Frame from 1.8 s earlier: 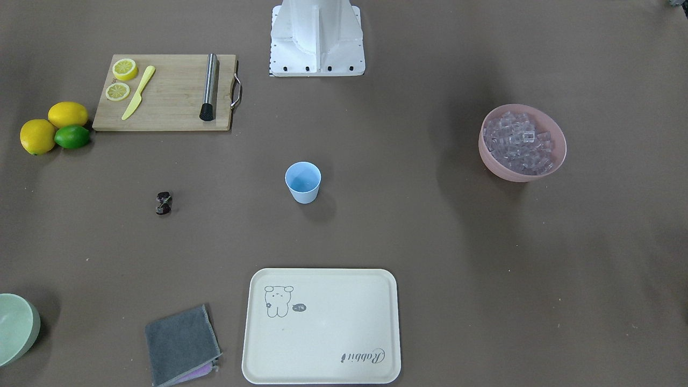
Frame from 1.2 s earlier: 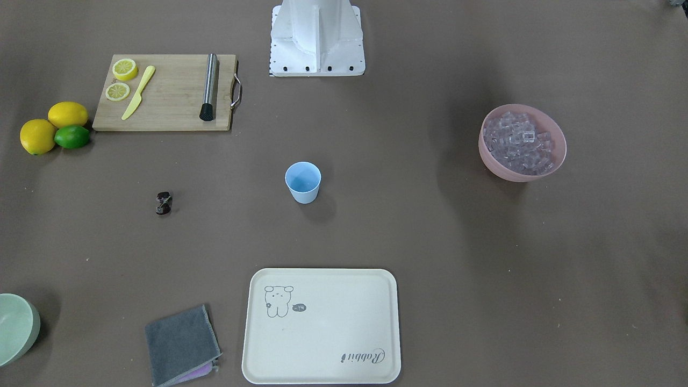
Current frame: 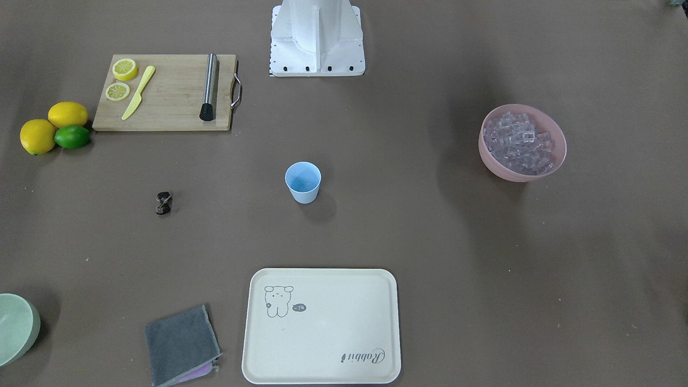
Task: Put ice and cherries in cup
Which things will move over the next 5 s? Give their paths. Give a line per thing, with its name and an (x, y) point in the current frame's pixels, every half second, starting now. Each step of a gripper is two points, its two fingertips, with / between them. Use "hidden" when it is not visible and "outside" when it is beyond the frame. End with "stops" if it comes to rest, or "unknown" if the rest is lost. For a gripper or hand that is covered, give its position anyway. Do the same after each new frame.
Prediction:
robot's left gripper: outside outside outside outside outside outside outside outside/(671, 134) (630, 150)/(587, 134) (567, 149)/(529, 139) (559, 146)/(522, 141)

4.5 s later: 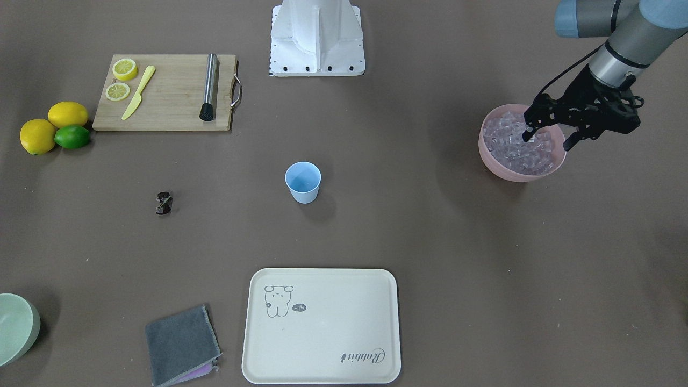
robot's left gripper: (564, 149)/(527, 140) (560, 145)/(524, 140) (548, 141)/(522, 138) (539, 139)/(514, 135) stops

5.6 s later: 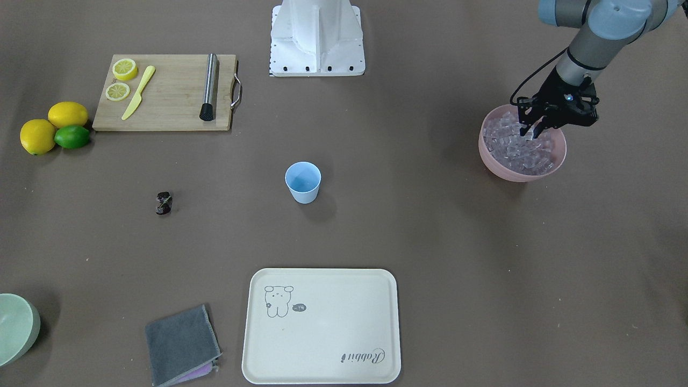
clear ice cube: (529, 135) (505, 137) (456, 142) (374, 153) (349, 161) (323, 169) (303, 176) (302, 182) stops
robot's left gripper: (533, 136)/(523, 135) (535, 132)/(524, 129) (461, 145)/(450, 140) (346, 149)/(335, 143) (307, 159)/(296, 154) (309, 171)/(298, 167) (309, 176)/(297, 172) (324, 171)/(285, 158) (378, 152)/(334, 137) (511, 170)/(465, 165) (601, 152)/(557, 156)

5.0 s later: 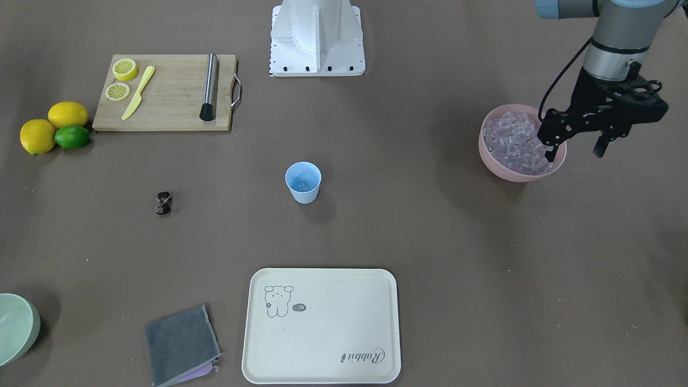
robot's left gripper: (599, 154)/(554, 158) (592, 140)/(552, 146) (576, 136)/(538, 142) (564, 126)/(527, 132) (537, 124)/(506, 130) (525, 124)/(499, 128) (524, 124)/(501, 128) (521, 123)/(499, 127) stops

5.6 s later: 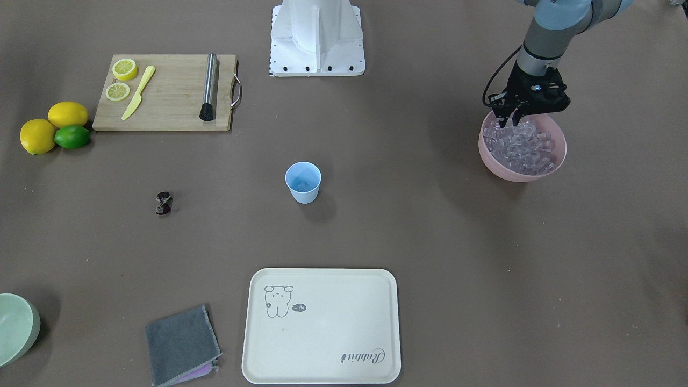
clear ice cube: (509, 126) (515, 133) (521, 141) (477, 145) (384, 147) (336, 157) (318, 172) (306, 182) stops
robot's left gripper: (513, 125)/(502, 126) (530, 129)/(518, 130) (529, 144)/(517, 143) (448, 159)/(435, 156) (347, 149)/(335, 146) (324, 170)/(312, 167) (318, 175)/(306, 172) (310, 182)/(298, 179) (319, 179)/(287, 170) (366, 147)/(323, 138) (462, 125)/(417, 119)

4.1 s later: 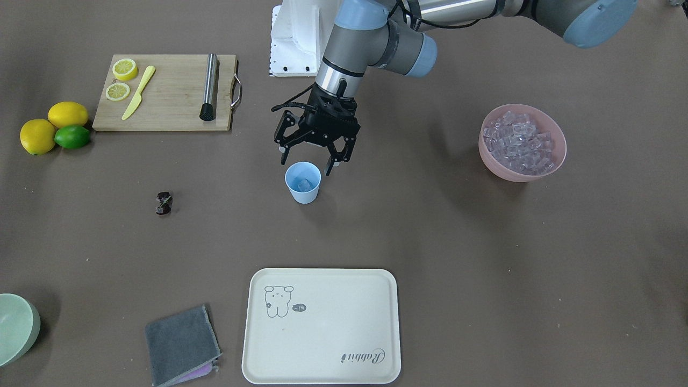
robot's left gripper: (323, 175)/(286, 165) (393, 138)/(349, 130) (477, 123)/(432, 116) (510, 124)/(469, 115) (535, 143)/(497, 132) (537, 147)/(502, 138) (531, 151)/(504, 145) (531, 154)/(504, 148) (531, 154)/(504, 149) (524, 152)/(503, 147) (520, 151)/(505, 147)

